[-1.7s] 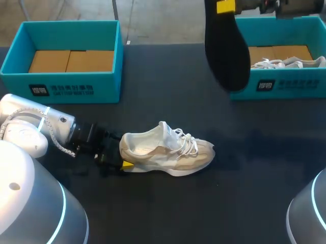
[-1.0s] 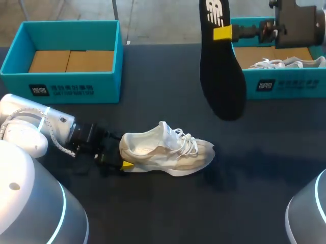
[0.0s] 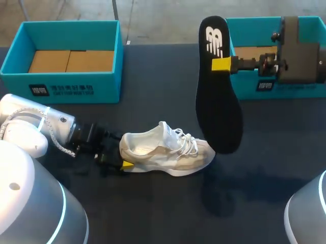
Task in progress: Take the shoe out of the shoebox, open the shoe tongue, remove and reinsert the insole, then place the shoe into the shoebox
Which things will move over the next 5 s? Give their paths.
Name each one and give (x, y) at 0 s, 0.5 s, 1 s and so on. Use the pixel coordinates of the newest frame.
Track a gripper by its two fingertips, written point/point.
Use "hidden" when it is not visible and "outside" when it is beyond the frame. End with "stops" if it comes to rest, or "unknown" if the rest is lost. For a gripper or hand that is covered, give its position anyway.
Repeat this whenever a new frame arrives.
robot's left gripper: (136, 146)/(133, 165) (136, 146)/(133, 165) (134, 147)/(131, 167) (127, 148)/(122, 168) (117, 141)/(113, 161) (112, 136)/(106, 157) (110, 135)/(105, 156) (113, 135)/(110, 156) (120, 131)/(117, 154) (128, 128)/(125, 152) (133, 128)/(132, 152)

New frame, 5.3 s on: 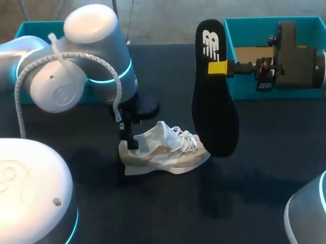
white and beige sneaker: (164, 151) (164, 151) (164, 151) (164, 151) (163, 151) (162, 149) (160, 148) (158, 147) (156, 147) (154, 146) (156, 152)
robot's left gripper: (137, 125)/(137, 149) (143, 123)/(143, 145) (152, 124)/(152, 141) (158, 132)/(157, 141) (158, 138)/(158, 140) (156, 136)/(156, 137) (154, 132)/(153, 133) (159, 129)/(158, 129) (161, 128)/(160, 129) (158, 131)/(157, 131) (163, 138)/(162, 138)

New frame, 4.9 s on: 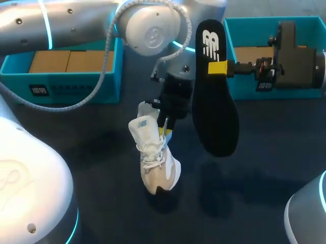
white and beige sneaker: (155, 150) (161, 158) (163, 165) stops
black and blue insole: (214, 92) (214, 92) (214, 92) (214, 92) (214, 92) (215, 91) (218, 86) (220, 74) (223, 62) (223, 53) (212, 54)
robot's left gripper: (162, 136)/(161, 135) (168, 145)/(166, 144) (173, 154)/(172, 153) (183, 154)/(169, 150) (194, 129)/(166, 127) (189, 107)/(160, 110) (186, 88)/(157, 95) (179, 83)/(152, 93) (179, 81)/(154, 93) (173, 53)/(154, 72) (171, 42)/(160, 62)
robot's right gripper: (209, 70)/(209, 71) (209, 70)/(209, 71) (208, 70)/(209, 71) (208, 70)/(209, 71) (209, 70)/(209, 71) (209, 70)/(209, 71) (216, 63)/(216, 64) (229, 48)/(229, 49) (232, 32)/(232, 33) (220, 28)/(220, 28) (213, 31)/(213, 31)

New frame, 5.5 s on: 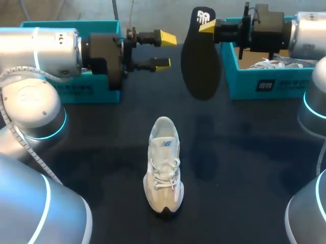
black and blue insole: (201, 56) (191, 56) (190, 53) (188, 53) (179, 57) (173, 57) (173, 54) (174, 51) (172, 53) (171, 49) (172, 54)
robot's left gripper: (176, 43)/(171, 63) (179, 47)/(178, 56) (183, 50)/(183, 52) (183, 48)/(183, 50) (171, 53)/(171, 55) (166, 54)/(166, 56) (166, 49)/(166, 51) (169, 47)/(169, 49) (165, 54)/(165, 56) (164, 51)/(163, 53) (165, 56)/(164, 57)
robot's right gripper: (198, 32)/(199, 32) (187, 33)/(187, 34) (185, 34)/(185, 34) (194, 25)/(195, 42) (210, 28)/(210, 54) (224, 40)/(222, 64) (229, 44)/(226, 66) stops

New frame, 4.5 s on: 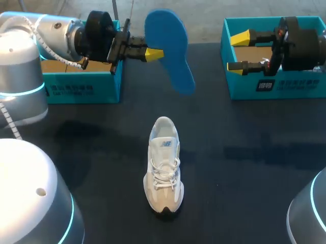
black and blue insole: (171, 49) (172, 54) (171, 60) (171, 62) (166, 70) (163, 83) (169, 82) (174, 81) stops
robot's left gripper: (164, 51)/(163, 53) (165, 56)/(164, 57) (163, 58)/(162, 58) (163, 58)/(163, 57) (157, 62)/(156, 61) (155, 72)/(155, 71) (164, 71)/(164, 69) stops
robot's right gripper: (230, 45)/(227, 67) (230, 45)/(227, 67) (230, 45)/(227, 67) (229, 45)/(227, 67) (222, 39)/(229, 58) (214, 37)/(234, 51) (202, 45)/(231, 54) (189, 52)/(223, 55) (177, 51)/(215, 54) (164, 53)/(202, 54) (158, 55)/(197, 56)

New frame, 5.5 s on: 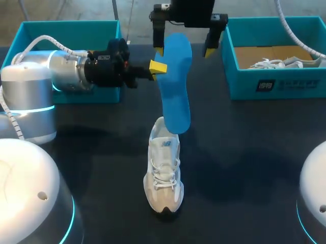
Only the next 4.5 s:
black and blue insole: (174, 82) (174, 82) (174, 82) (174, 82) (174, 82) (174, 82) (174, 82) (174, 82) (171, 72) (171, 64)
robot's left gripper: (167, 71)/(166, 69) (167, 71)/(166, 69) (167, 71)/(166, 69) (167, 71)/(166, 69) (167, 71)/(166, 69) (167, 71)/(166, 69) (167, 71)/(166, 69) (167, 71)/(166, 69) (163, 66)/(163, 66) (163, 63)/(163, 64)
robot's right gripper: (164, 56)/(202, 57) (179, 55)/(216, 57) (194, 55)/(230, 60) (206, 58)/(239, 66) (219, 61)/(246, 72) (223, 62)/(242, 77) (229, 65)/(238, 84) (227, 65)/(233, 85) stops

